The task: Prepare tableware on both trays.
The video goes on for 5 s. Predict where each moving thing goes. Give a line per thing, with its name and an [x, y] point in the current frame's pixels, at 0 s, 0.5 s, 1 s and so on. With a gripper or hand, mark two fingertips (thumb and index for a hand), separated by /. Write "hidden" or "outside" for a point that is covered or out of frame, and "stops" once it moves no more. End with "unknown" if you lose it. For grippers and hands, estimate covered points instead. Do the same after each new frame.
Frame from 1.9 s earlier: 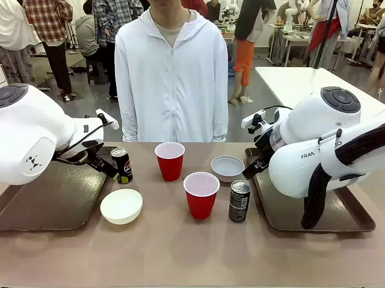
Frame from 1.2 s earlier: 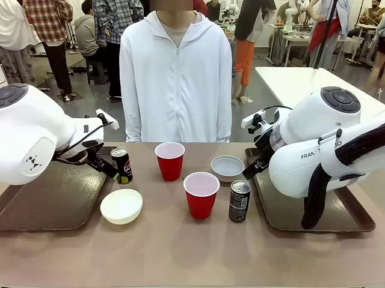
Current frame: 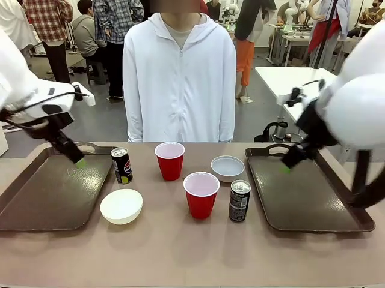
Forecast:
red plastic cup: [170, 161] [170, 161] [170, 161] [170, 161] [170, 161] [170, 161] [170, 161] [170, 161] [170, 161] [179, 108] [184, 75]
hand on the right: outside outside outside outside outside outside [215, 127]/[217, 133] [187, 137]/[197, 146] [176, 150]/[180, 159] [176, 110]/[174, 120] [191, 78]/[177, 89]
robot's left gripper: [83, 165]/[64, 149] [71, 193]/[54, 181] [76, 192]/[58, 182] [39, 166]/[35, 174] outside outside outside outside outside [71, 164]/[43, 169] [105, 199]/[75, 194]
robot's right gripper: [305, 157]/[282, 170] [336, 189]/[313, 200] [334, 191]/[311, 200] [370, 200]/[360, 186] outside outside stops

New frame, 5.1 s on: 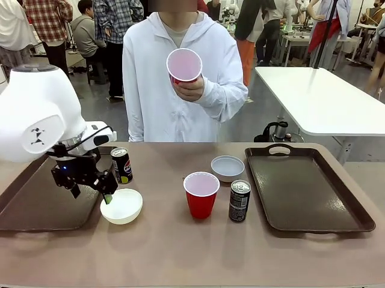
red plastic cup: [184, 70] [265, 122] [311, 147] [307, 153] stops
white bowl: [122, 206] [122, 206] [123, 207] [126, 209] [128, 209] [127, 201] [106, 170] [73, 144] [63, 141] [47, 148] [37, 152]
hand on the left: outside outside outside outside outside outside outside outside [151, 148]/[146, 154] [137, 134]/[126, 140] [131, 160]/[112, 164]
hand on the right: [195, 72]/[178, 84] [264, 118]/[261, 130] [293, 131]/[295, 140] [274, 129]/[278, 134] outside outside outside outside outside outside outside
robot's left gripper: [108, 201]/[78, 196] [120, 204]/[93, 200] [119, 212]/[104, 209] [114, 210]/[111, 209] [113, 208]/[112, 208] [116, 203]/[114, 203] [95, 174]/[94, 174] [56, 143]/[54, 143] [43, 143]/[42, 143] [31, 148]/[29, 148] [20, 153]/[18, 153]

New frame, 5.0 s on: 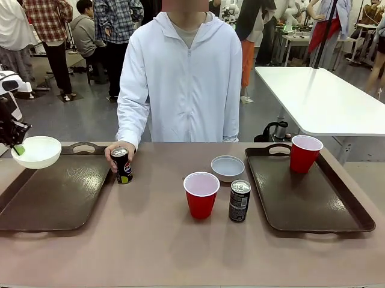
white bowl: [37, 152] [43, 164] [34, 175] [6, 190] [17, 191] [41, 189] [46, 189] stops
black Pepsi can: [122, 166] [122, 163] [89, 148] [83, 151] stops
hand on the left: [131, 160]/[112, 164] [131, 156]/[115, 159] [96, 142]/[79, 143] [93, 143]/[68, 151] [113, 148]/[101, 153] outside outside outside outside outside outside
robot's left gripper: [20, 153]/[18, 153] [27, 165]/[26, 165] [20, 174]/[19, 174] outside outside [23, 190]/[22, 190] [38, 191]/[29, 192] [42, 183]/[17, 183] [38, 170]/[5, 170] [38, 173]/[5, 173] [42, 167]/[14, 172]

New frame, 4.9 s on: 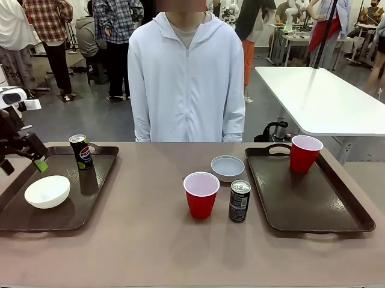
red plastic cup: [202, 196] [202, 196] [200, 196] [200, 197] [193, 158] [185, 109] [176, 61] [176, 74] [128, 134] [94, 158] [87, 162]
hand on the right: outside [211, 119]/[212, 129] [193, 170]/[221, 190] [194, 180]/[213, 201] [194, 147]/[198, 166] [194, 104]/[181, 120] [194, 60]/[164, 74] [190, 77]/[164, 88] [134, 130]/[125, 145] [101, 149]/[92, 164] [139, 135]/[138, 141]
robot's left gripper: [42, 171]/[11, 173] [5, 132]/outside outside outside outside stops
robot's right gripper: outside [383, 175]/[370, 156] [315, 145]/[286, 139] [304, 140]/[274, 136] [295, 151]/[268, 147] [278, 160]/[253, 163] [289, 163]/[263, 165] [340, 177]/[314, 181] [339, 175]/[314, 180] [331, 174]/[306, 180] [278, 154]/[253, 161]

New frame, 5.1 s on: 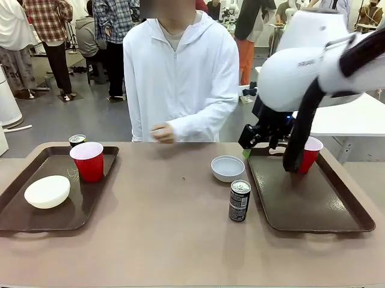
grey bowl: [227, 169] [227, 169] [227, 169] [227, 169] [227, 169] [227, 169] [227, 169] [229, 169] [227, 164] [261, 143] [310, 159]
robot's right gripper: [273, 150]/[247, 157] [270, 145]/[245, 153] [267, 147]/[242, 155] [257, 159]/[234, 165] [250, 157]/[228, 163] [248, 157]/[228, 162] [247, 161]/[234, 164] [243, 165]/[241, 166] [241, 159]/[240, 160] [277, 137]/[276, 137] [331, 156]/[330, 156]

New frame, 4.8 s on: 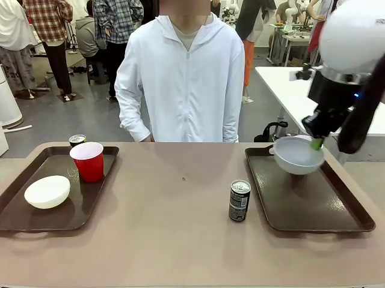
grey bowl: [298, 155] [327, 166] [324, 169] [312, 182] [303, 192] [302, 194] stops
black soda can: [239, 201] [239, 201] [239, 201] [228, 169] [222, 143] [240, 140] [259, 148] [272, 163] stops
hand on the left: [154, 143]/[150, 151] [172, 144]/[170, 152] [235, 172]/[230, 187] [225, 149]/[225, 169] [220, 130]/[225, 153] [236, 125]/[245, 141] [257, 132]/[267, 144] [246, 142]/[249, 152] [206, 133]/[203, 140] outside outside
robot's right gripper: [313, 146]/[313, 146] [344, 160]/[343, 160] [341, 163]/[340, 163] [325, 187]/[324, 187] [318, 188]/[315, 189] [321, 187]/[311, 189] [344, 172]/[320, 174] [369, 158]/[340, 161] [370, 158]/[340, 161] [370, 158]/[340, 161] outside/[361, 144]

